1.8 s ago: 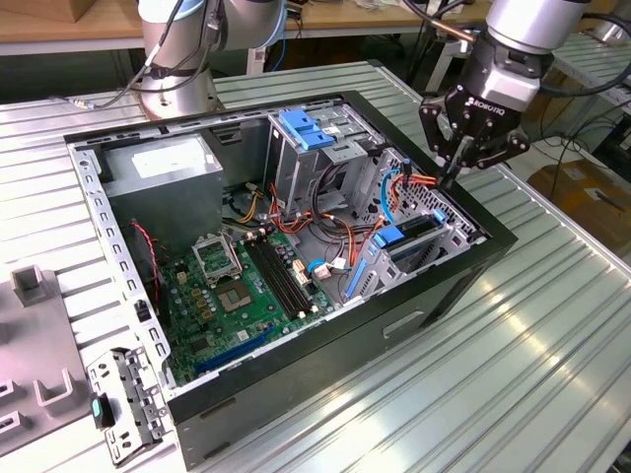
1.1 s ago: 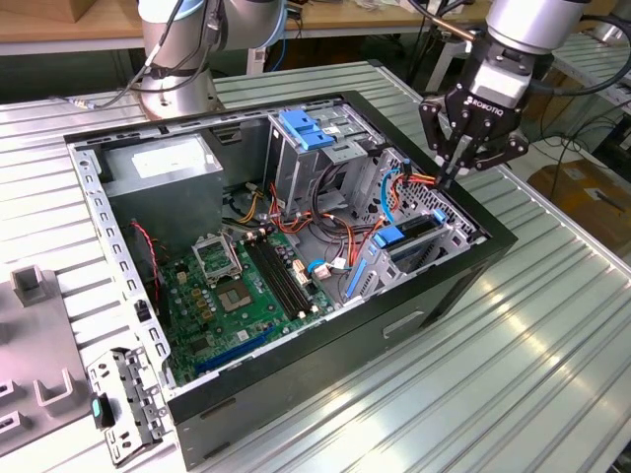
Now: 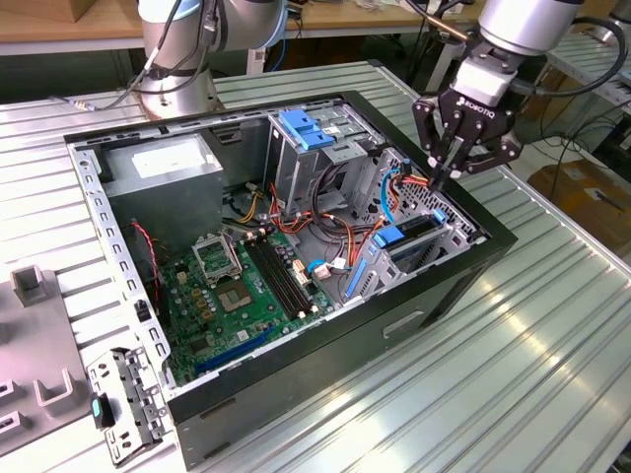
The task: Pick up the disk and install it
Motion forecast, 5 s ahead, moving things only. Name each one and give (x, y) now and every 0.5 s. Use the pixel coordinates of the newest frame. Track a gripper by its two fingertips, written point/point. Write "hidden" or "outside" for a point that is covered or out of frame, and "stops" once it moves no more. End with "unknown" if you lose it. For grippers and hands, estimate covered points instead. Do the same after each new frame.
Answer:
red and orange power cable: (411, 184) (409, 185) (408, 186) (406, 186) (403, 189) (403, 192) (403, 195) stops
gripper: (435, 184)/(439, 186) (430, 186)/(434, 188) (429, 187)/(433, 189) (427, 189)/(431, 192) (422, 192)/(426, 195) (419, 196)/(423, 199) (422, 203)/(426, 207) (422, 206)/(426, 209) (422, 210)/(426, 213) stops

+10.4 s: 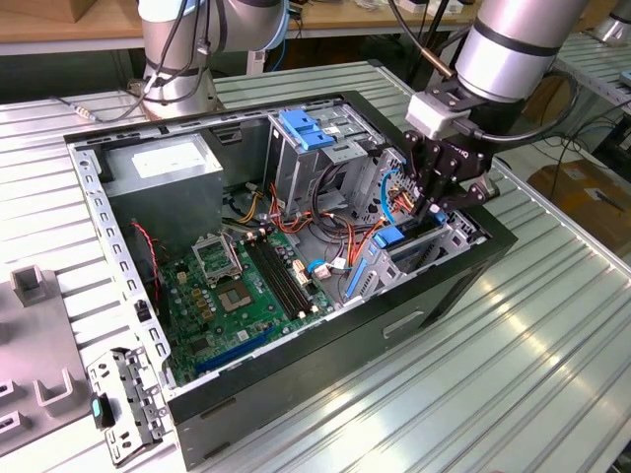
gripper: (420, 216)/(423, 220) (431, 201)/(432, 201) (434, 197)/(434, 198) (436, 194)/(436, 194) (439, 188)/(440, 188) (442, 184)/(442, 184) (432, 185)/(433, 186) (424, 177)/(425, 178) (419, 172)/(420, 173) stops

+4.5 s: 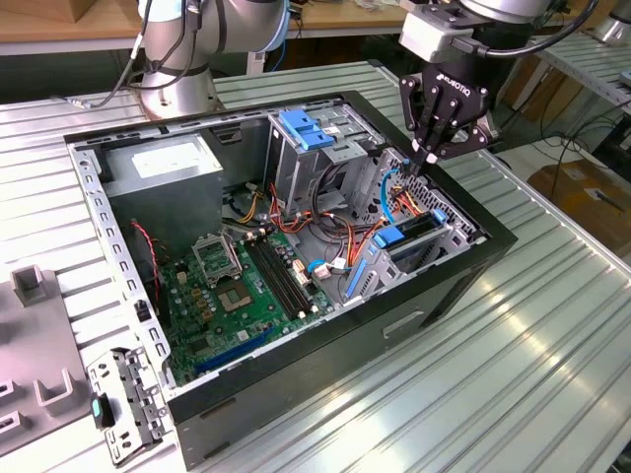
gripper: (419, 172)/(420, 173) (419, 172)/(420, 173) (417, 173)/(417, 173) (412, 172)/(412, 172) (412, 171)/(413, 171) (406, 165)/(407, 165) (399, 158)/(399, 158) (392, 155)/(392, 155) (392, 155)/(392, 155) (392, 154)/(396, 157) (399, 155)/(404, 158)

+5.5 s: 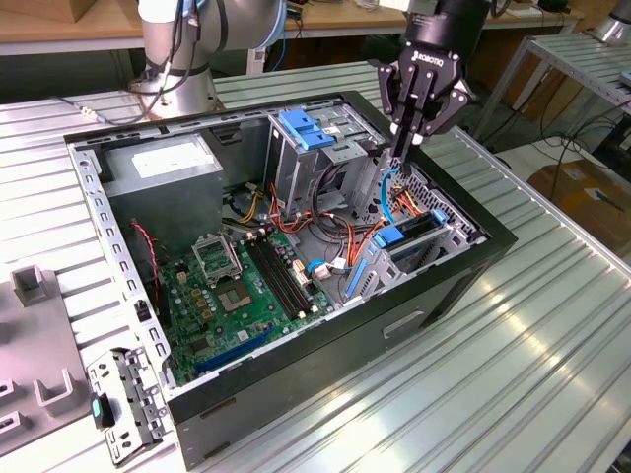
gripper: (399, 157)/(408, 162) (400, 160)/(409, 165) (400, 160)/(409, 165) (400, 160)/(409, 165) (401, 161)/(410, 165) (402, 165)/(411, 170) (402, 168)/(412, 173) (405, 168)/(414, 172) (406, 166)/(415, 170) stops

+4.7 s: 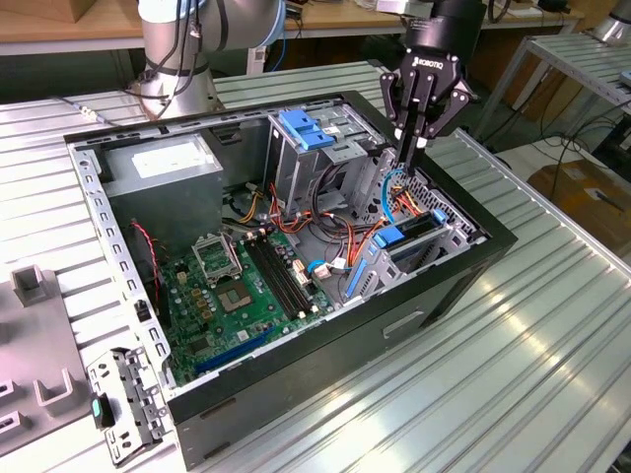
gripper: (404, 163)/(413, 167) (404, 162)/(413, 166) (411, 160)/(420, 164) (410, 159)/(424, 164) (404, 155)/(418, 160) (404, 157)/(417, 162) (401, 163)/(414, 167) (403, 165)/(415, 169) (409, 169)/(412, 170) (410, 172)/(413, 173) (410, 175)/(413, 177)

